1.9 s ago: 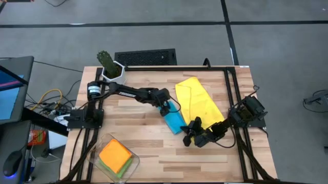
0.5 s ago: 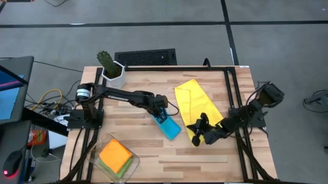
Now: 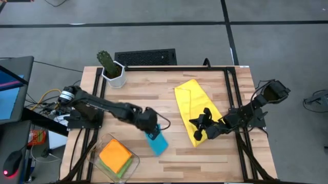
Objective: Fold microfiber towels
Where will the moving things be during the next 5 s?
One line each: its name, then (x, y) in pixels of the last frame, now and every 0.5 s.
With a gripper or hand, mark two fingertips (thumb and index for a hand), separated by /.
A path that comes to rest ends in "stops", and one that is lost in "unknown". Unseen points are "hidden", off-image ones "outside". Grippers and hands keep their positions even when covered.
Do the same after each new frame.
blue towel: (154, 140) (147, 160) (134, 165) (124, 158) (118, 156) (116, 156) stops
robot's left gripper: (154, 128)/(154, 128) (147, 148)/(147, 148) (129, 154)/(130, 154) (109, 148)/(109, 148) (104, 148)/(105, 149) (103, 147)/(103, 147) (101, 144)/(105, 149) (123, 131)/(129, 133) (159, 93)/(165, 99) (187, 84)/(190, 91) (190, 89)/(191, 96)
robot's right gripper: (189, 121)/(190, 120) (189, 119)/(189, 118) (189, 118)/(189, 118) (188, 117)/(188, 117) (188, 117)/(188, 116) (187, 116)/(187, 115) (187, 115)/(187, 114) (186, 114)/(187, 113) (205, 108)/(207, 105) (209, 108)/(212, 104) (209, 108)/(212, 104)

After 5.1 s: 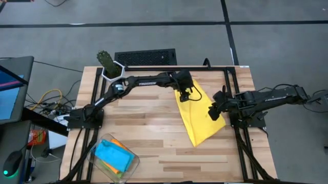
yellow towel: (198, 112) (198, 112) (198, 112) (197, 116) (194, 119) (191, 121) stops
robot's left gripper: (189, 88)/(190, 95) (186, 86)/(187, 93) (183, 90)/(184, 94) (179, 99)/(179, 99) (172, 106)/(172, 106) (169, 116)/(169, 118) (170, 116)/(170, 124) (169, 117)/(169, 119) (165, 119)/(165, 119) stops
robot's right gripper: (209, 108)/(212, 104) (209, 107)/(212, 104) (208, 109)/(211, 106) (208, 109)/(211, 106) (207, 120)/(209, 116) (203, 128)/(205, 123) (203, 137)/(206, 131) (204, 138)/(207, 133) (206, 147)/(208, 140) (208, 149)/(209, 143) (208, 151)/(208, 150)

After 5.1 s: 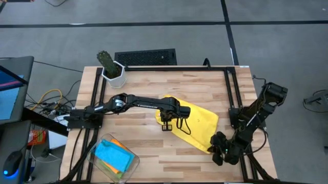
yellow towel: (189, 122) (190, 120) (184, 119) (180, 119) (180, 118) (181, 116) (184, 115) (185, 114) stops
robot's left gripper: (164, 118)/(164, 118) (164, 111)/(164, 111) (163, 114)/(163, 114) (150, 122)/(150, 122) (153, 115)/(153, 115) (156, 112)/(156, 112) (159, 108)/(159, 108) (161, 105)/(163, 108) (153, 110)/(157, 115) (153, 119)/(157, 121) (152, 117)/(156, 118)
robot's right gripper: (208, 151)/(208, 150) (207, 140)/(207, 140) (209, 128)/(209, 128) (211, 126)/(211, 126) (208, 116)/(208, 116) (211, 110)/(211, 110) (215, 107)/(215, 107) (215, 105)/(217, 104) (209, 108)/(213, 104) stops

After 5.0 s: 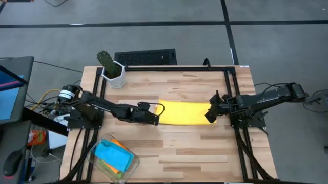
yellow towel: (186, 113) (186, 113) (186, 113) (185, 114) (184, 115) (183, 117) (179, 120) (175, 125) stops
robot's left gripper: (152, 117)/(156, 118) (154, 119)/(158, 120) (156, 120)/(159, 120) (162, 123)/(162, 123) (162, 122)/(162, 122) (161, 121)/(161, 121) (158, 130)/(158, 130) (156, 144)/(156, 145) (154, 134)/(155, 136) (144, 128)/(146, 129) (145, 125)/(150, 127)
robot's right gripper: (208, 110)/(212, 106) (208, 110)/(212, 106) (208, 110)/(212, 106) (211, 112)/(215, 109) (214, 115)/(218, 111) (205, 119)/(208, 115) (203, 122)/(206, 118) (202, 125)/(204, 120) stops

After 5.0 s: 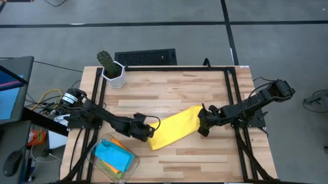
yellow towel: (175, 127) (175, 127) (174, 128) (173, 133) (173, 133) (172, 134) (170, 137) (169, 138) (169, 138) (169, 138) (170, 130)
robot's left gripper: (145, 125)/(150, 127) (151, 127)/(151, 127) (154, 130)/(154, 130) (148, 144)/(148, 144) (152, 150)/(152, 150) (153, 151)/(153, 151) (150, 155)/(150, 155) (148, 154)/(148, 155) (144, 146)/(149, 150) (156, 148)/(158, 150) (151, 136)/(151, 137)
robot's right gripper: (200, 124)/(202, 119) (200, 124)/(202, 119) (200, 124)/(202, 119) (200, 124)/(202, 119) (196, 125)/(199, 120) (189, 131)/(189, 126) (187, 139)/(186, 135) (186, 140)/(186, 136) (184, 139)/(183, 136) (183, 117)/(184, 114) (190, 111)/(190, 111)

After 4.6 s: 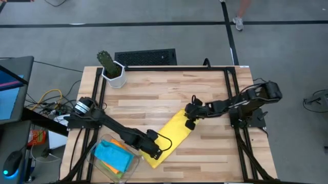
yellow towel: (169, 137) (170, 128) (170, 124) (171, 122) (173, 122) (173, 121) (174, 121) (167, 121) (163, 118) (163, 115) (163, 114)
passerby's hand: outside (243, 1)/(238, 2) (272, 41)/(267, 45) (287, 91)/(282, 94) outside outside outside outside outside outside outside
robot's left gripper: (155, 148)/(156, 149) (152, 131)/(152, 131) (159, 107)/(159, 107) (154, 130)/(154, 130) (143, 134)/(143, 134) (145, 129)/(145, 129) (150, 124)/(150, 124) (140, 132)/(140, 132) (136, 113)/(136, 113) (142, 103)/(142, 103) (141, 111)/(141, 111)
robot's right gripper: (184, 116)/(185, 114) (192, 110)/(192, 110) (188, 108)/(189, 108) (191, 106)/(192, 106) (193, 103)/(194, 103) (194, 107)/(196, 106) (192, 101)/(195, 99) (192, 106)/(194, 105) (184, 111)/(185, 109) (179, 126)/(179, 124) (179, 125)/(179, 125)

